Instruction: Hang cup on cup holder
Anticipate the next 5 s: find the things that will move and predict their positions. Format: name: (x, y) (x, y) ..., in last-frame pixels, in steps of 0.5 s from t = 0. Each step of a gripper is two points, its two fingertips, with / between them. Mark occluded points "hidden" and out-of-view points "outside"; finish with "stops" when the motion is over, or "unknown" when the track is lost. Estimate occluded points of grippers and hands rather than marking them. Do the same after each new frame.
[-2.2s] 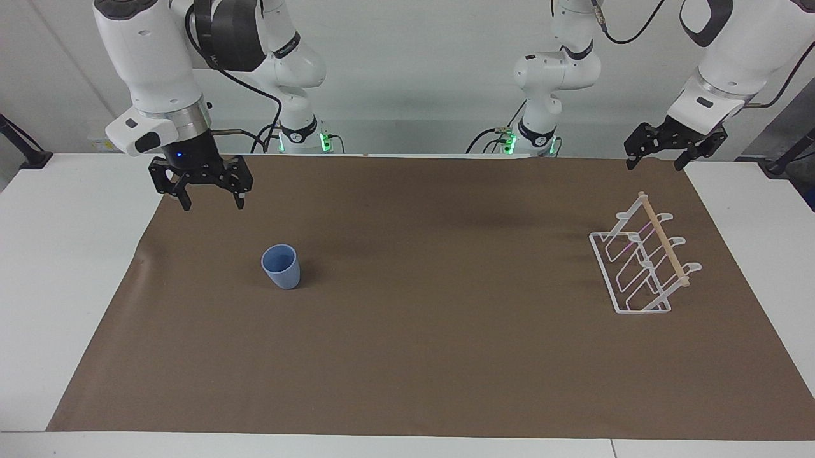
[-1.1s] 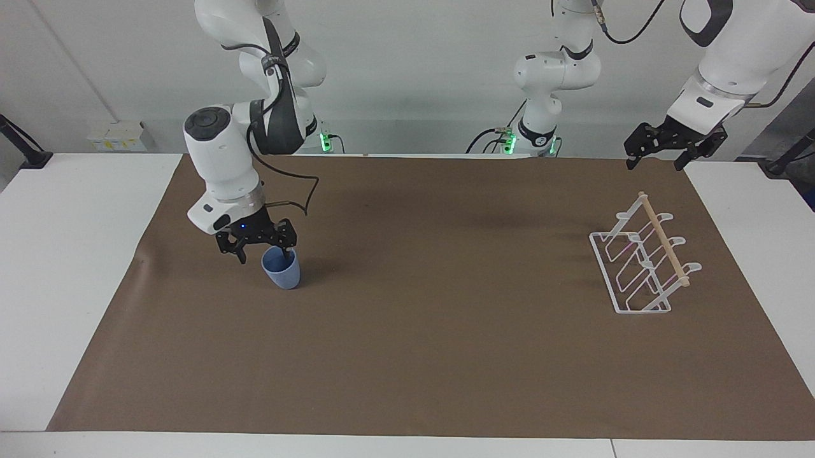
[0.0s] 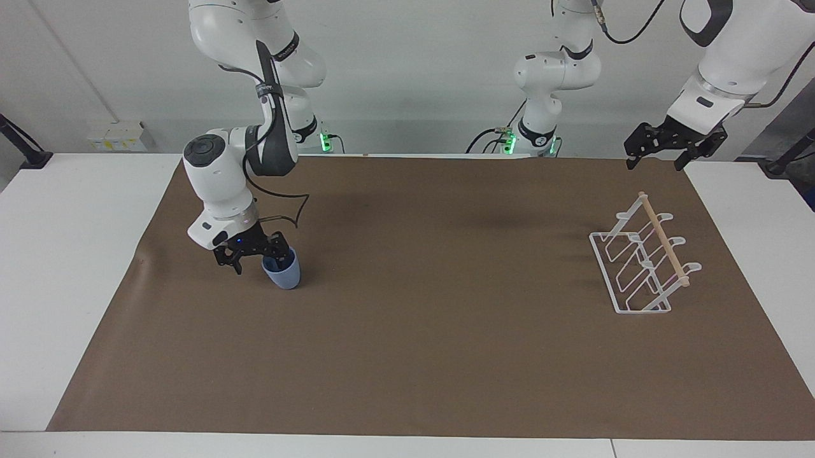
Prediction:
blue cup: (281, 266) (280, 267) (277, 263) (287, 217) (316, 175) (385, 177) (458, 171) (494, 163) (502, 164) (502, 164) (496, 167)
robot's left gripper: (633, 165)/(678, 166) (633, 165)/(678, 166) (633, 165)/(678, 166) (632, 165)/(678, 166) (628, 165)/(673, 166) (614, 161)/(658, 170) (596, 160)/(635, 186) (574, 160)/(600, 193) (549, 157)/(568, 191) (526, 158)/(544, 192) (501, 163)/(515, 194)
robot's right gripper: (242, 272)/(279, 267) (254, 273)/(271, 271) (263, 270)/(266, 269) (249, 201)/(252, 200) (292, 180)/(295, 179) (365, 188)/(367, 186) (443, 182)/(445, 180) (479, 167)/(481, 166) (484, 170)/(486, 169) stops

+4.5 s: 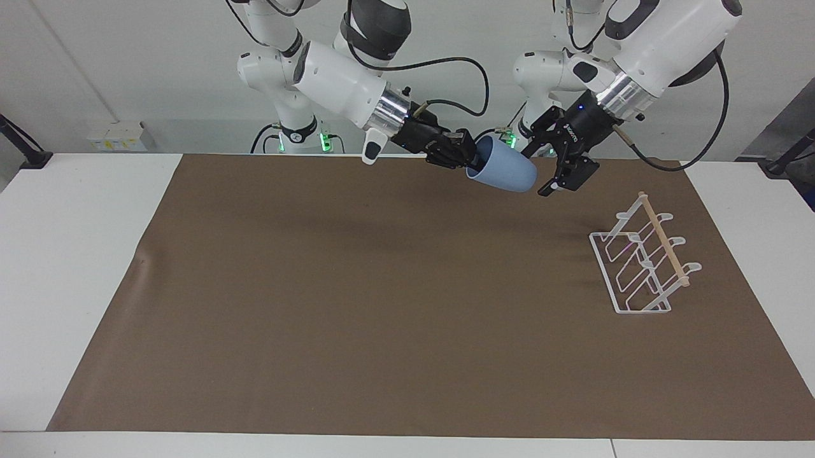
blue cup: (502, 164) (495, 168) (490, 170) (490, 170) (490, 170) (488, 170) (494, 174) (508, 181) (544, 195) (588, 206) (626, 209)
robot's left gripper: (525, 158)/(542, 193) (499, 163)/(514, 194) (495, 170)/(508, 196) (495, 170)/(508, 197) (495, 170)/(508, 197) (492, 168)/(505, 195) (495, 169)/(508, 197) (512, 177)/(526, 203) (547, 188)/(563, 213) (607, 198)/(625, 220) (632, 196)/(648, 218)
robot's right gripper: (484, 170)/(486, 169) (480, 174)/(482, 173) (475, 176)/(477, 176) (475, 177)/(477, 176) (475, 177)/(476, 177) (468, 187)/(479, 183) (469, 188)/(480, 184) (469, 191)/(479, 186) (469, 190)/(480, 186) (456, 205)/(466, 200) (384, 225)/(395, 219)

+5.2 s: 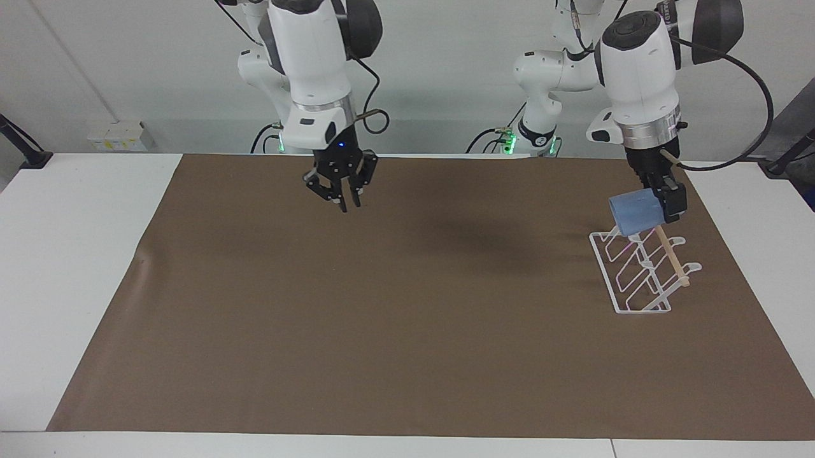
blue cup: (641, 211) (655, 220) (671, 243) (679, 251) (674, 254) (668, 252) (638, 275) (630, 275) stops
robot's left gripper: (654, 196)/(671, 219) (669, 204)/(687, 227) (682, 226)/(701, 249) (694, 231)/(710, 254) (685, 235)/(702, 256) (679, 234)/(694, 256) (676, 228)/(695, 256) (674, 219)/(697, 245) (658, 194)/(693, 215) (634, 171)/(677, 185) (626, 172)/(672, 181)
robot's right gripper: (345, 210)/(357, 205) (247, 187)/(263, 185) (218, 190)/(244, 187) (208, 185)/(252, 186) stops

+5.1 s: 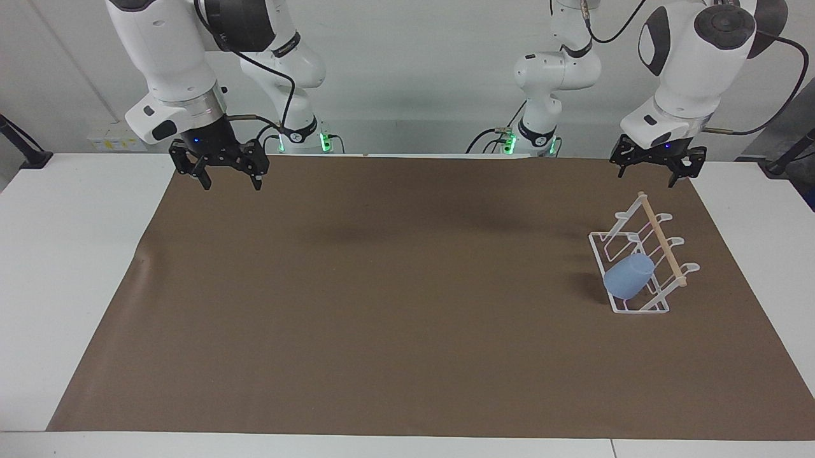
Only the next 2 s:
robot's left gripper: (625, 173)/(671, 182) (624, 177)/(671, 185) (631, 174)/(679, 180) (634, 171)/(682, 176) (646, 162)/(691, 168)

